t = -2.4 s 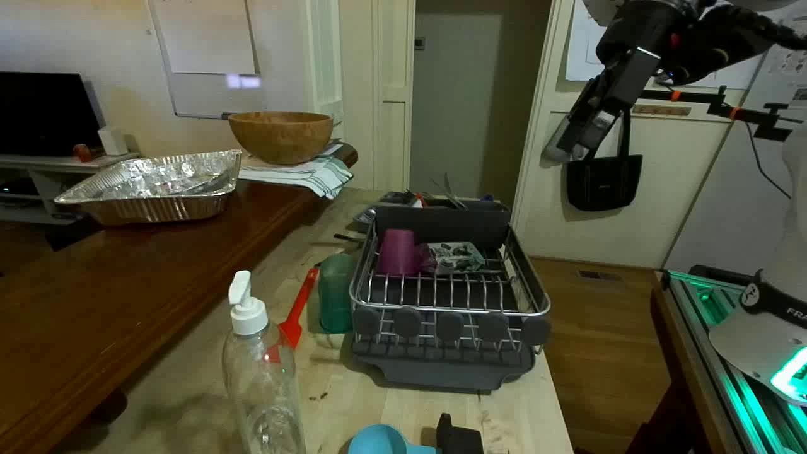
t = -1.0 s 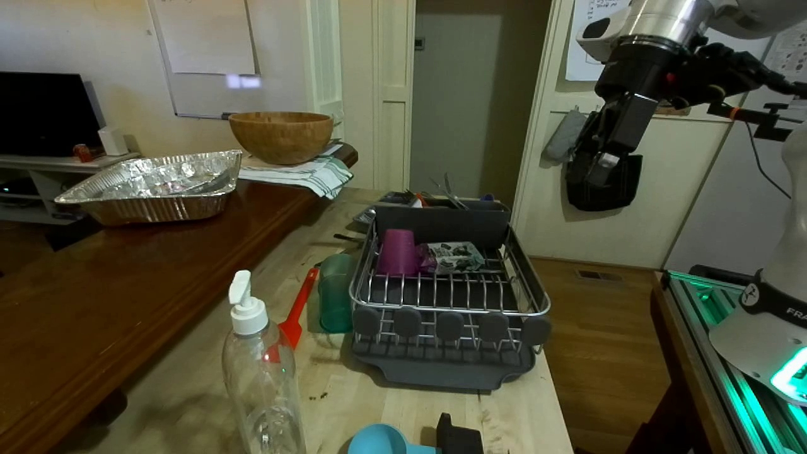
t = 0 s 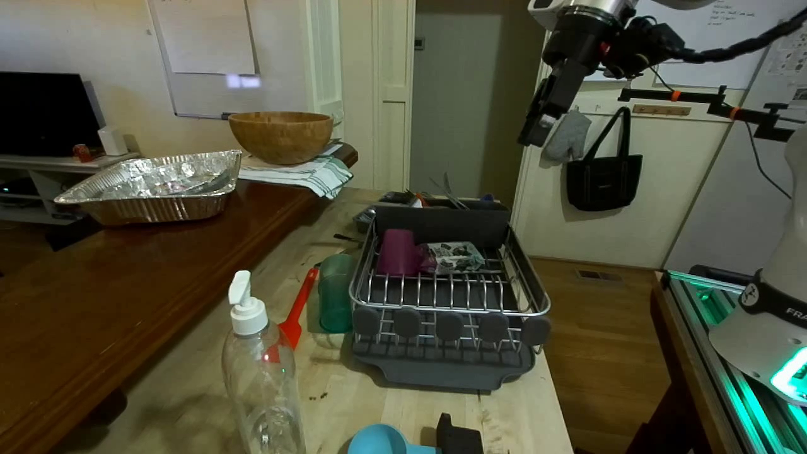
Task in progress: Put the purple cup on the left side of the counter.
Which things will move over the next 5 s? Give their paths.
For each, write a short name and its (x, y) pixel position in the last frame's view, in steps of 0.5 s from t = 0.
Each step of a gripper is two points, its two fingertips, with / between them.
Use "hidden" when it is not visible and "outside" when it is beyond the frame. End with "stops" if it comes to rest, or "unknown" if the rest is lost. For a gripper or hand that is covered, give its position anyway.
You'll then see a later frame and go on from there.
gripper: (521, 145)/(533, 147) (486, 140)/(492, 138) (482, 141)/(487, 139) (454, 145)/(453, 143) (442, 177)/(438, 177) (438, 178)/(434, 178) (438, 179)/(434, 174) (442, 201)/(439, 192) (434, 204)/(426, 197) (432, 200)/(423, 193) (431, 190)/(424, 182)

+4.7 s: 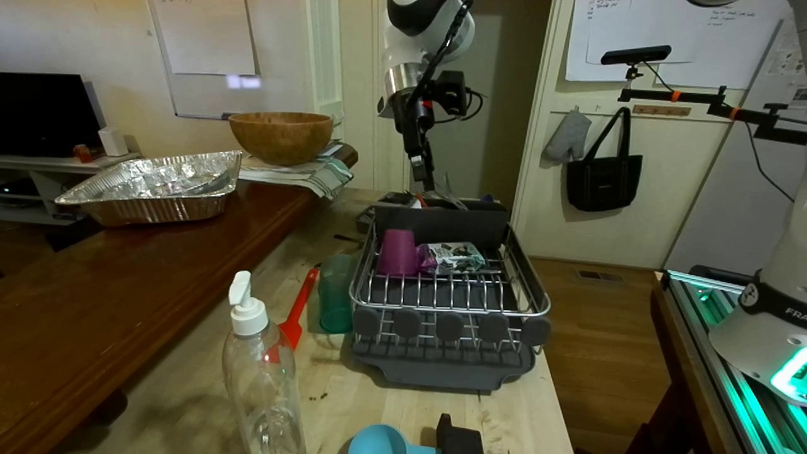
gripper: (430, 191)/(423, 182) (424, 197)/(415, 194) (420, 203)/(409, 203) (411, 209)/(396, 211) (408, 212)/(390, 215) (405, 220)/(389, 227) (414, 219)/(397, 229) (419, 224)/(400, 234) (419, 237)/(405, 246) (411, 241)/(407, 244) (404, 213)/(403, 213)

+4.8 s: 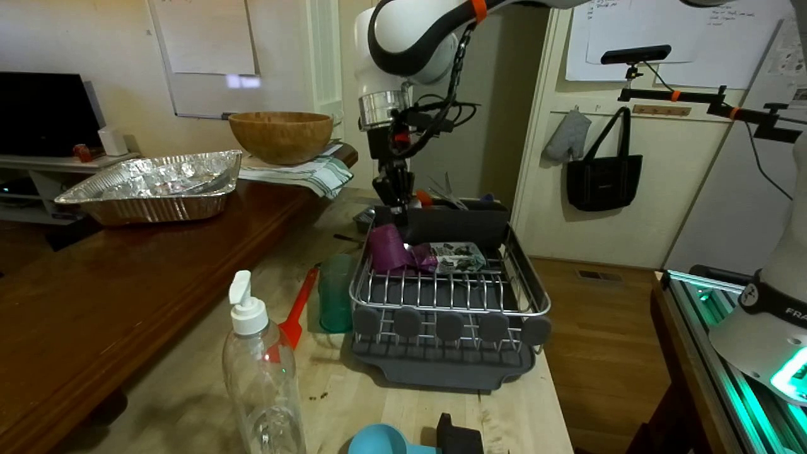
gripper: (403, 226)/(403, 227) (410, 204)/(404, 207) (409, 213)/(392, 223) (401, 216)/(384, 227) (395, 220)/(378, 233) (400, 219)/(383, 232) (397, 221)/(381, 234) (405, 238)/(390, 252) (405, 244)/(392, 257) (405, 244)/(396, 253) (404, 237)/(404, 237)

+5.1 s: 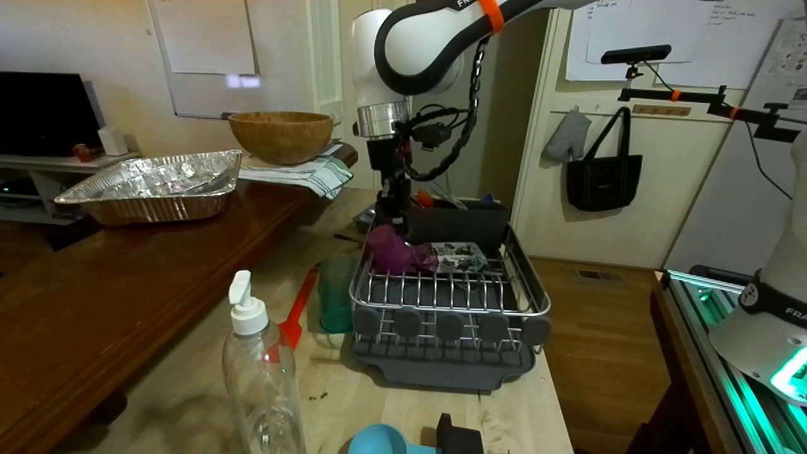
purple plastic cup: (391, 251) (391, 251) (391, 251) (391, 251) (391, 251) (391, 251) (391, 251) (391, 251) (390, 251) (388, 240) (386, 222)
gripper: (403, 234)/(403, 234) (406, 230)/(404, 234) (399, 211)/(390, 225) (402, 203)/(390, 222) (403, 207)/(392, 225) (402, 208)/(391, 227) (403, 209)/(394, 228) (401, 214)/(395, 232) (395, 230)/(392, 249) (388, 239)/(385, 254) (386, 225)/(383, 239)

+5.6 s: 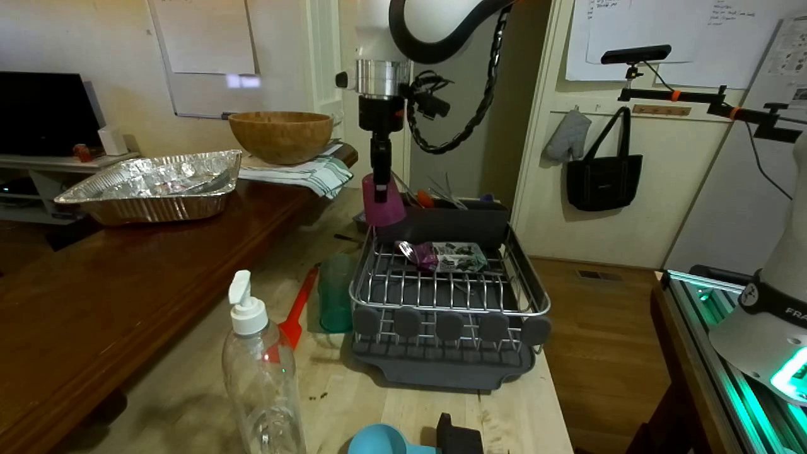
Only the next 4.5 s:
purple plastic cup: (383, 201) (366, 208) (348, 215) (298, 217) (282, 227) (316, 262) (323, 275) (320, 281) (322, 294) (296, 351)
gripper: (379, 188)/(381, 202) (381, 193)/(386, 207) (345, 199)/(356, 215) (286, 199)/(301, 218) (260, 213)/(281, 228) (309, 257)/(337, 262) (305, 267)/(336, 270) (302, 274)/(335, 275) (303, 288)/(337, 287) (299, 282)/(346, 278)

